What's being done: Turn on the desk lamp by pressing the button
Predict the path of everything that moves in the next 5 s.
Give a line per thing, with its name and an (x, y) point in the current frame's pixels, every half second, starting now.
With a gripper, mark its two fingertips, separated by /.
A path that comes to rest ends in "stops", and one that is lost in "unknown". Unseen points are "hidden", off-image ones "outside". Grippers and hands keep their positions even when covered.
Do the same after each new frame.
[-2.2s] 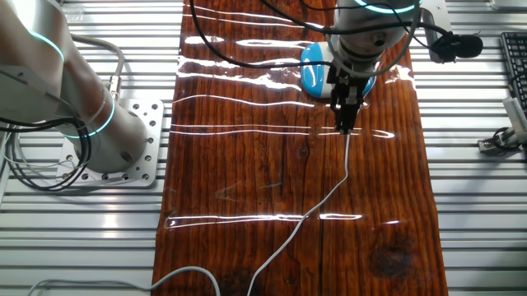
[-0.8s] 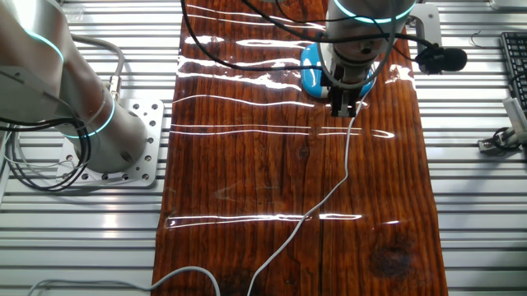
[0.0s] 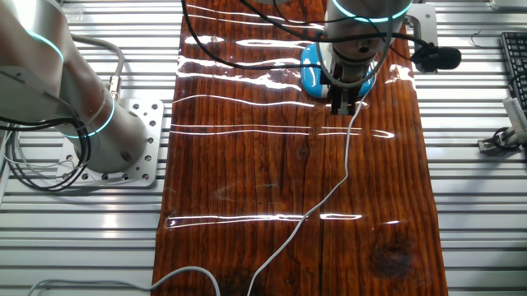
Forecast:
gripper: (337, 109)/(337, 109) (336, 104)/(336, 104) (337, 99)/(337, 99) (339, 94)/(339, 94) (337, 91)/(337, 91) stops

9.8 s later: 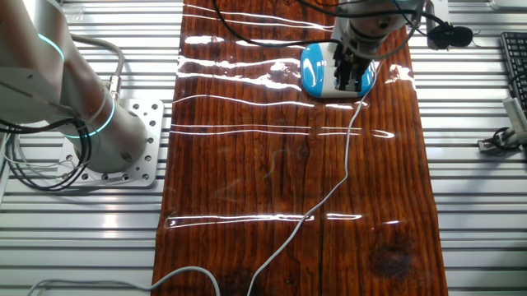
gripper: (340, 87)/(340, 87) (345, 84)/(345, 84) (344, 86)/(344, 86) (347, 85)/(347, 85) (349, 81)/(349, 81) (350, 81)/(350, 81) (350, 82)/(350, 82) (350, 82)/(350, 82) (351, 84)/(351, 84) stops

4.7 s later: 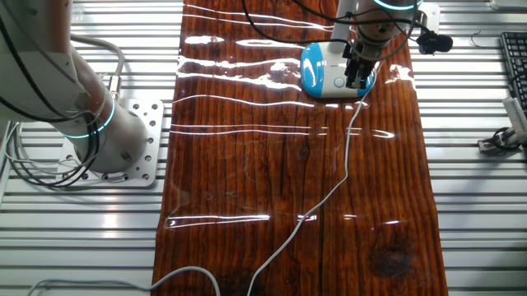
gripper: (350, 87)/(350, 87) (350, 87)/(350, 87) (350, 86)/(350, 86) (350, 86)/(350, 86) (350, 86)/(350, 86) (349, 86)/(349, 86) (350, 86)/(350, 86) (350, 86)/(350, 86) (349, 86)/(349, 86) (348, 82)/(348, 82) (341, 81)/(341, 81)

